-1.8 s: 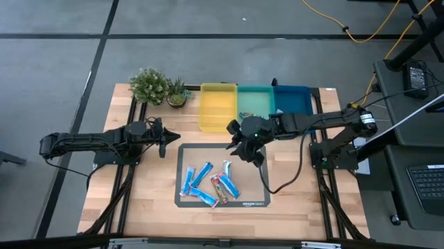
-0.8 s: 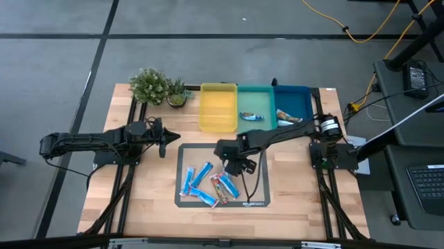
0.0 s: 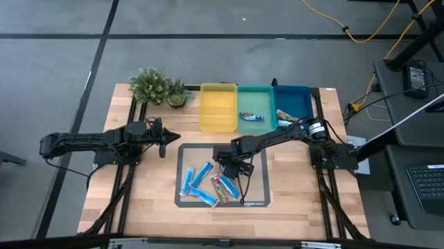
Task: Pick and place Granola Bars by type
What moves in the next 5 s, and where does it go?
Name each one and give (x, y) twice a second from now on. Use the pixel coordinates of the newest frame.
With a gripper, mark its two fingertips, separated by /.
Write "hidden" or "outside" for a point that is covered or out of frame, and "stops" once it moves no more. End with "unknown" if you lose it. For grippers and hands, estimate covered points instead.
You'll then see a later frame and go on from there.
silver and blue granola bar: hidden hidden (215, 155) (221, 142) (230, 121) (249, 113) (270, 107) (287, 105) (286, 115) (289, 117) (291, 119)
robot's right gripper: (233, 172)/(224, 167) (229, 169)/(226, 167) (222, 151)/(221, 150) (218, 131)/(218, 130) (235, 118)/(235, 116) (268, 80)/(268, 79) (294, 79)/(294, 78) (296, 107)/(296, 107) (294, 115)/(295, 115) (298, 115)/(298, 115) (298, 113)/(301, 112)

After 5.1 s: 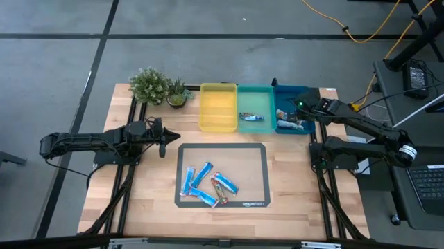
robot's left gripper: (181, 136)/(181, 136) (181, 136)/(181, 136) (181, 136)/(181, 136) (181, 134)/(181, 134) (182, 134)/(181, 135) (180, 146)/(180, 146) (198, 159)/(199, 162) (200, 164)/(205, 172) (200, 167)/(205, 175) (202, 172)/(206, 178) (206, 177)/(206, 177)
robot's right gripper: (299, 112)/(302, 112) (290, 112)/(296, 111) (281, 117)/(287, 114) (262, 128)/(264, 122) (258, 147)/(258, 142) (262, 143)/(262, 140) (274, 141)/(273, 139) (276, 142)/(275, 140) (276, 144)/(276, 142) stops

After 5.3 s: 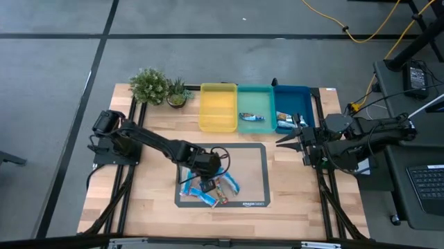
blue granola bar: (214, 176) (225, 163) (236, 132) (249, 111) (258, 107) (256, 112) (255, 116) (253, 120) (252, 122) stops
robot's left gripper: (214, 175)/(214, 176) (227, 163)/(227, 163) (240, 134)/(240, 134) (245, 112)/(245, 113) (262, 97)/(262, 97) (257, 108)/(257, 108) (256, 116)/(256, 116) (254, 118)/(254, 118) (253, 119)/(253, 120) (253, 115)/(254, 120) (238, 122)/(238, 127)

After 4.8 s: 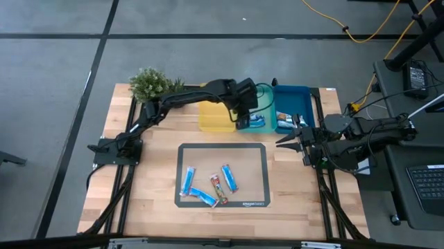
blue granola bar: (187, 181) (187, 181) (187, 181) (187, 181) (187, 181) (187, 181) (187, 181) (187, 181) (185, 181) (187, 162) (197, 139)
robot's left gripper: (249, 114)/(250, 119) (221, 134)/(222, 139) (215, 139)/(216, 144) (185, 141)/(187, 145) (185, 161)/(188, 164) (188, 173)/(192, 177) (185, 176)/(193, 183) (186, 178)/(194, 184) (187, 179)/(190, 182) (184, 166)/(185, 168) (194, 147)/(196, 148)

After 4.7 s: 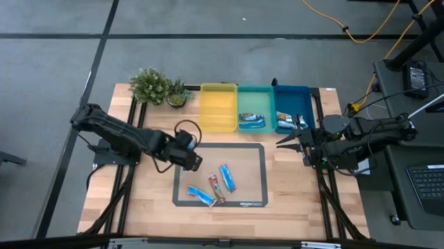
blue granola bar: (189, 150) (202, 132) (203, 108) (214, 99) (215, 108) (215, 113) stops
robot's left gripper: (190, 153)/(192, 154) (201, 133)/(203, 134) (203, 106)/(205, 107) (214, 98)/(215, 100) (217, 109)/(218, 110) (216, 112)/(217, 113) (214, 111)/(216, 114) (222, 105)/(223, 111) (201, 116)/(202, 123) (195, 156)/(194, 163) (195, 178)/(193, 186)
robot's right gripper: (277, 147)/(276, 145) (277, 147)/(276, 145) (276, 144)/(275, 141) (275, 138)/(275, 136) stops

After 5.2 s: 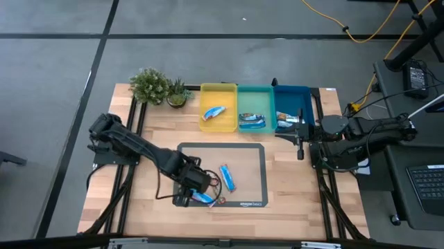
blue granola bar: (201, 196) (201, 196) (195, 194) (188, 191) (196, 150) (205, 111) (215, 107) (220, 115) (220, 121) stops
robot's left gripper: (195, 181)/(193, 191) (207, 187)/(202, 199) (203, 194)/(199, 204) (189, 188)/(189, 190) (197, 151)/(197, 152) (211, 111)/(211, 111) (220, 98)/(220, 98) (224, 118)/(224, 119) (220, 113)/(221, 118) (219, 114)/(220, 121) (206, 145)/(203, 153)

